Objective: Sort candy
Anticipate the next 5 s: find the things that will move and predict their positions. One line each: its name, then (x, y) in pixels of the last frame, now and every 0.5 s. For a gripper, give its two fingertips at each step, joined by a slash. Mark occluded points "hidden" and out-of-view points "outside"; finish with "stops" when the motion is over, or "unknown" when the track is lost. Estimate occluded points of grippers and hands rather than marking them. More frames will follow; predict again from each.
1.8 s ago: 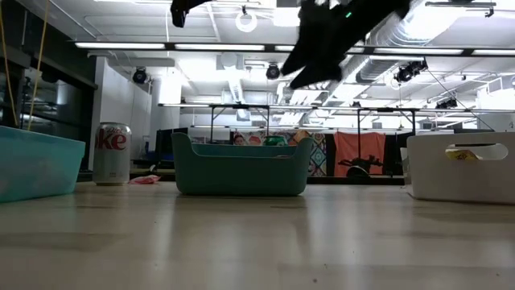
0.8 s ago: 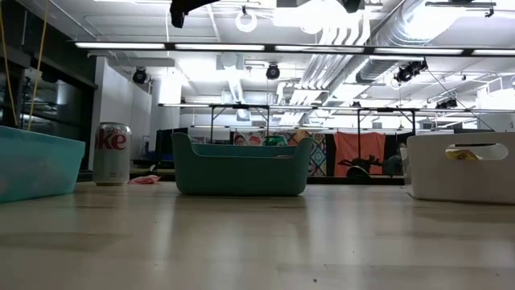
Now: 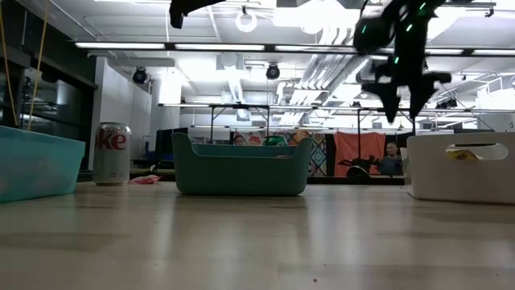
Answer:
red candy packet: hidden hidden hidden (401, 173) hidden hidden (257, 7) (244, 155) (250, 157) stops
robot's left gripper: outside outside (226, 2)/outside (225, 5)/outside (226, 4)/outside outside outside outside outside (210, 26)/(219, 10) (166, 118)/(179, 117)
robot's right gripper: (392, 120)/(412, 116) (404, 157)/(424, 152) (417, 194)/(443, 192) (385, 145)/(388, 146) (334, 22)/(334, 24) outside outside (245, 88)/(252, 96) (252, 23)/(259, 40) outside outside/(277, 3)

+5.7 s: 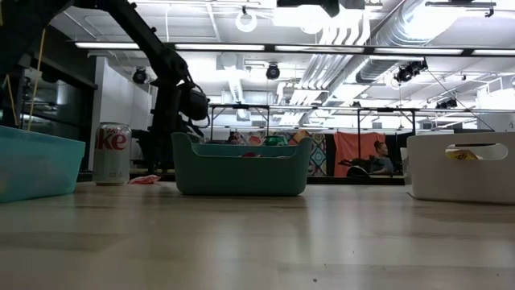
red candy packet: (144, 180) (158, 163) (174, 138) (199, 82) (224, 25) (239, 81) (249, 150) (248, 152) (247, 155) stops
robot's left gripper: (152, 170)/(164, 171) (134, 185)/(144, 187) (192, 125)/(193, 125) outside outside (238, 71)/(238, 68) (234, 84)/(240, 67) outside outside outside outside
robot's right gripper: outside/(279, 4) outside/(279, 5) outside/(280, 7) outside/(278, 4) outside outside outside outside outside outside outside

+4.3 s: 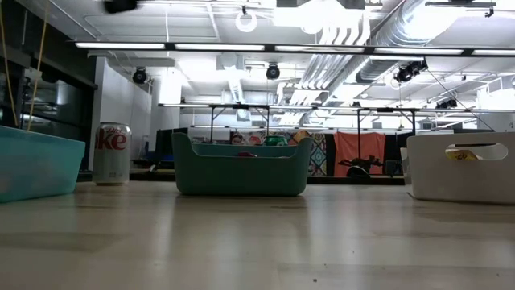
red candy packet: hidden hidden hidden hidden hidden (196, 6) (214, 19) (230, 59) (225, 123) (210, 154) (202, 157)
robot's left gripper: outside outside outside outside outside outside (237, 10)/(237, 10) (239, 35)/(239, 35) (238, 34)/(239, 24) outside outside

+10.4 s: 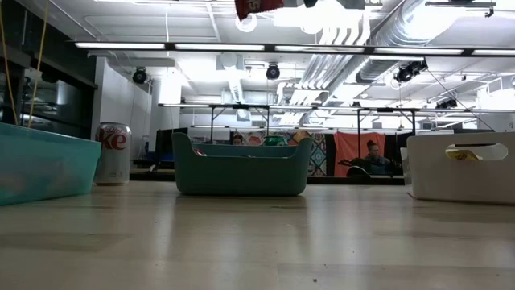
red Skittles packet: (257, 2) (257, 23) (245, 114) (243, 154) stops
robot's right gripper: outside (261, 2)/(261, 2) (248, 93)/(248, 93) (248, 98)/(255, 108) outside/(380, 30) outside outside outside outside outside outside

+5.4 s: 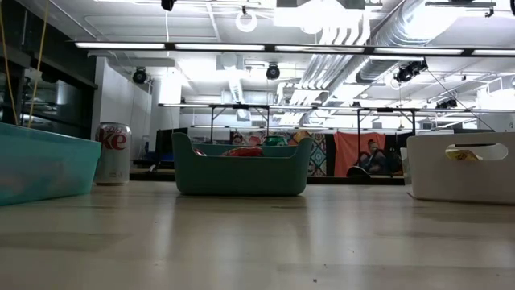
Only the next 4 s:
shiny red candy packet: hidden hidden hidden hidden (248, 32) (234, 108) (237, 152) stops
robot's left gripper: outside outside outside outside outside outside outside (158, 10)/(157, 8) (148, 45)/(148, 44)
robot's right gripper: outside outside outside outside (253, 23)/(253, 23) (239, 99)/(241, 101) (257, 33)/(263, 52) (342, 5)/(343, 6) (391, 12)/(390, 12)

